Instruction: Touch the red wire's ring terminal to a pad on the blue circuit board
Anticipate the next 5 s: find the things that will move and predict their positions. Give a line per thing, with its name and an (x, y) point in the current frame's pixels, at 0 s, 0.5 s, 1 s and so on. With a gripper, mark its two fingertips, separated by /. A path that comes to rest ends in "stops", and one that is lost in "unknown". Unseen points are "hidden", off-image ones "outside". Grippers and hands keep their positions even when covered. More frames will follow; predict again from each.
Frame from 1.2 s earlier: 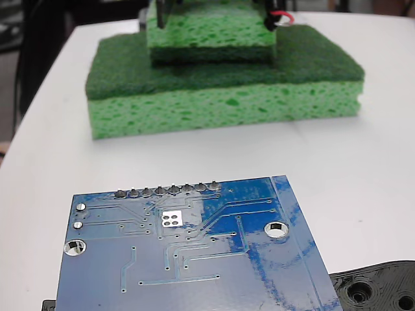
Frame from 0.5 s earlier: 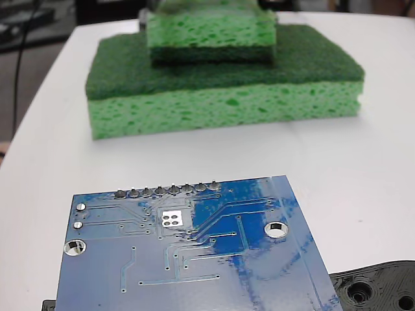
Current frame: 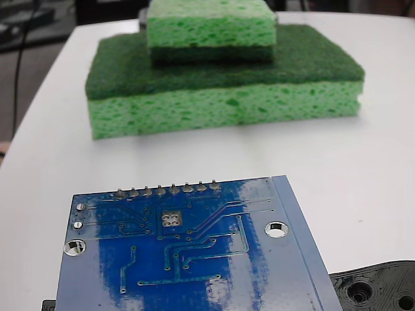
red wire with ring terminal: hidden (226, 54) (200, 145) (192, 154) (187, 173) hidden hidden hidden hidden hidden (298, 17)
black robot gripper: outside (19, 70)/(198, 29) (11, 142)/(177, 100) (8, 152)/(169, 110) (9, 168)/(165, 127) outside outside outside outside outside (173, 29)/(282, 29)

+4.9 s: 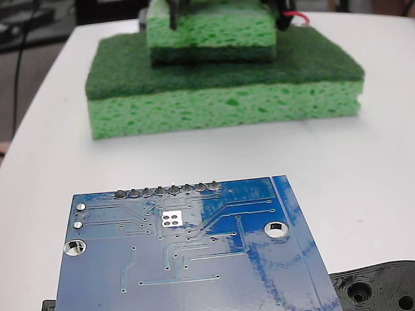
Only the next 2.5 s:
red wire with ring terminal: (299, 18) (296, 16) (290, 14) stops

